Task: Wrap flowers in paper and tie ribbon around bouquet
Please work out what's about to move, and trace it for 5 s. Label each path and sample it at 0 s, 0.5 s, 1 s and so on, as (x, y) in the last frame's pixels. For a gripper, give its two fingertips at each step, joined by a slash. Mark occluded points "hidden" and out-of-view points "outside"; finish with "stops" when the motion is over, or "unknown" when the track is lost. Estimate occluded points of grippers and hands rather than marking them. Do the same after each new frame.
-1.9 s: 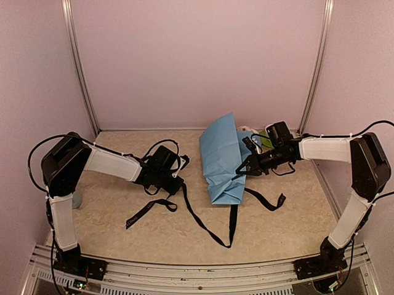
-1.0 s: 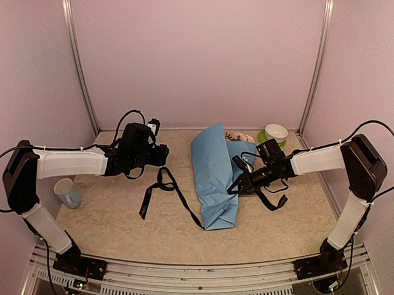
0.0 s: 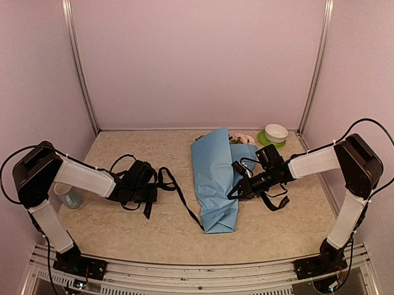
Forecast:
flower bouquet in blue paper: (219, 176) (219, 176) (219, 176) (217, 180) (219, 183) (220, 186) (221, 187) stops
black printed ribbon: (202, 200) (201, 200) (212, 200) (212, 209) (212, 202) (212, 194) (220, 196) (227, 198) (232, 197) (236, 196) (250, 192)
robot's left gripper: (150, 194)/(153, 194) (146, 192)/(146, 192) (181, 159)/(182, 159) (187, 204)/(187, 204) (197, 192)/(197, 192) (183, 184)/(183, 184) (234, 174)/(234, 174) (235, 193)/(235, 193) stops
robot's right gripper: (228, 197)/(228, 197) (228, 197)/(228, 197) (228, 198)/(228, 198) (231, 200)/(231, 200) (235, 204)/(235, 204) (234, 208)/(234, 208) (236, 210)/(236, 210) (236, 208)/(239, 209) (262, 186)/(276, 187) (271, 202)/(271, 201) (320, 147)/(320, 147)

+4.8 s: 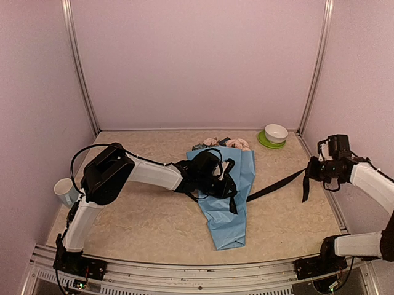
black printed ribbon: (254, 192) (239, 193) (227, 193) (227, 190) (224, 194) (221, 197) (218, 199) (216, 199) (213, 200) (211, 199) (208, 201)
robot's left gripper: (235, 194)/(235, 194) (235, 193)/(235, 193) (232, 193)/(232, 193) (231, 193)/(231, 193) (231, 193)/(231, 193) (230, 193)/(231, 193) (230, 194)/(230, 194) (221, 189)/(221, 189) (225, 164)/(225, 164) (225, 174)/(225, 174) (229, 165)/(245, 173)
robot's right gripper: (305, 171)/(305, 171) (325, 104)/(325, 104) (222, 180)/(222, 180) (243, 157)/(243, 157) (233, 164)/(238, 165) (229, 180)/(244, 174) (222, 237)/(223, 236) stops

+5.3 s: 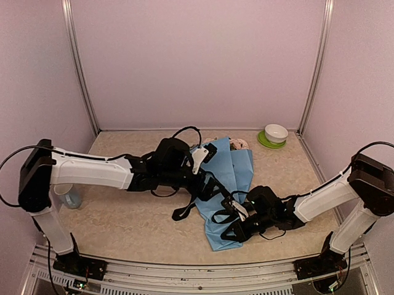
black printed ribbon: (206, 205) (207, 201) (208, 199) (208, 199) (208, 198) (206, 195) (204, 192) (203, 192) (201, 199) (200, 201) (199, 203)
robot's left gripper: (207, 175)/(224, 189) (198, 186)/(209, 200) (223, 222)/(225, 233) (223, 219)/(225, 227) (223, 221)/(224, 227) (201, 196)/(201, 196) (185, 166)/(185, 166) (165, 165)/(172, 166) (167, 162)/(175, 163) (199, 193)/(204, 206) (202, 198)/(203, 209)

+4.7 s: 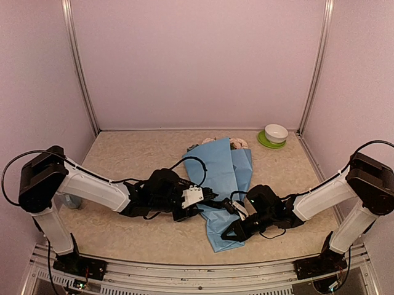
black printed ribbon: (199, 202) (200, 203) (200, 202) (202, 203) (204, 210) (206, 212) (206, 214) stops
robot's left gripper: (199, 197)/(202, 211) (203, 199)/(204, 202) (207, 202)/(207, 202) (209, 202)/(209, 202) (215, 217)/(215, 217) (217, 218)/(217, 218) (221, 221)/(221, 221) (222, 218)/(222, 218) (227, 213)/(227, 213) (227, 212)/(227, 212) (234, 221)/(234, 221)
robot's right gripper: (223, 238)/(223, 238) (223, 238)/(223, 238) (223, 238)/(223, 238) (223, 238)/(223, 238) (226, 236)/(226, 236) (235, 218)/(236, 218) (234, 210)/(236, 211) (234, 208)/(239, 209) (231, 206)/(237, 208) (234, 204)/(239, 205) (238, 204)/(243, 206)

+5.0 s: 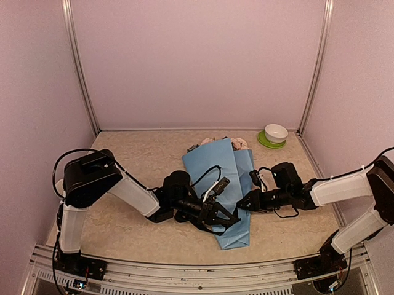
black printed ribbon: (205, 216) (206, 211) (206, 211) (206, 211) (206, 211) (207, 210) (207, 208) (207, 207) (207, 207) (214, 205) (221, 204)
robot's left gripper: (234, 221)/(234, 221) (227, 201)/(227, 201) (224, 201)/(224, 201) (228, 205)/(228, 205) (228, 205)/(228, 205) (228, 205)/(228, 205) (216, 178)/(223, 184) (181, 152)/(194, 159) (208, 196)/(217, 201) (220, 203)/(220, 203) (249, 196)/(249, 196)
robot's right gripper: (238, 204)/(243, 206) (239, 210)/(243, 211) (237, 204)/(242, 204) (237, 203)/(242, 202) (237, 213)/(242, 212) (231, 242)/(233, 241) (235, 240)/(236, 239) stops

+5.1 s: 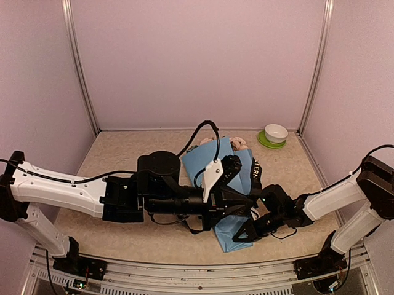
flower bouquet in blue paper: (223, 187) (223, 187) (223, 187) (223, 187) (223, 187) (223, 187) (223, 187) (207, 186) (198, 186) stops
black printed ribbon: (222, 203) (220, 217) (218, 228) (217, 229) (218, 229) (218, 227) (216, 211) (210, 206) (202, 215) (198, 224) (199, 224)
robot's left gripper: (250, 201)/(250, 201) (244, 216)/(244, 216) (222, 198)/(234, 216) (205, 213)/(212, 230) (207, 223)/(212, 238) (213, 226)/(213, 226) (208, 190)/(208, 190) (199, 131)/(199, 131) (212, 173)/(212, 173) (203, 204)/(203, 204) (203, 204)/(203, 204)
robot's right gripper: (234, 239)/(235, 239) (234, 239)/(235, 239) (234, 239)/(235, 239) (234, 239)/(235, 239) (234, 239)/(234, 239) (234, 239)/(234, 239) (234, 239)/(234, 239) (232, 236)/(233, 236) (232, 236)/(233, 236) (233, 235)/(234, 235) (228, 227)/(231, 227)

